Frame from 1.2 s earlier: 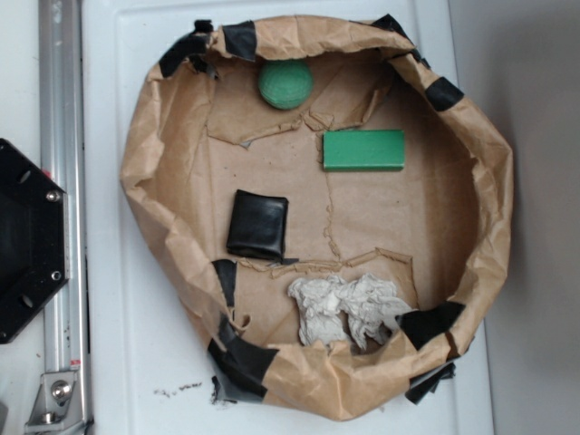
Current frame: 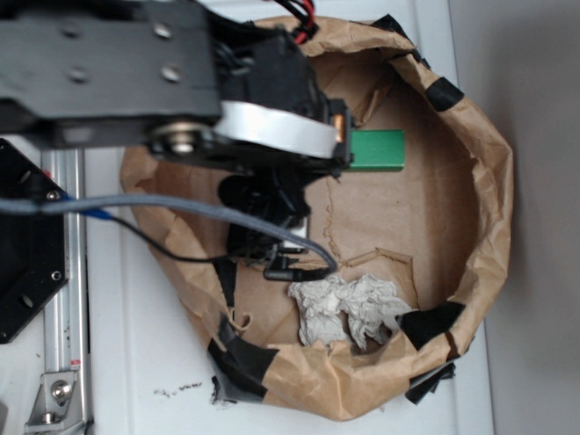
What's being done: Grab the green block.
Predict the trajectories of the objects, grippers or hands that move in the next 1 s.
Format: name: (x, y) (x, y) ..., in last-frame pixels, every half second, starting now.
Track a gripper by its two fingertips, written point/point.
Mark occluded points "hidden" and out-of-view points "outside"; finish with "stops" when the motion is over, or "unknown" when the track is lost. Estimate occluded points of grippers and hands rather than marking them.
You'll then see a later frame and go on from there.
black robot gripper: (246, 201)/(261, 118) (356, 188)/(366, 117) (385, 170)/(391, 125)

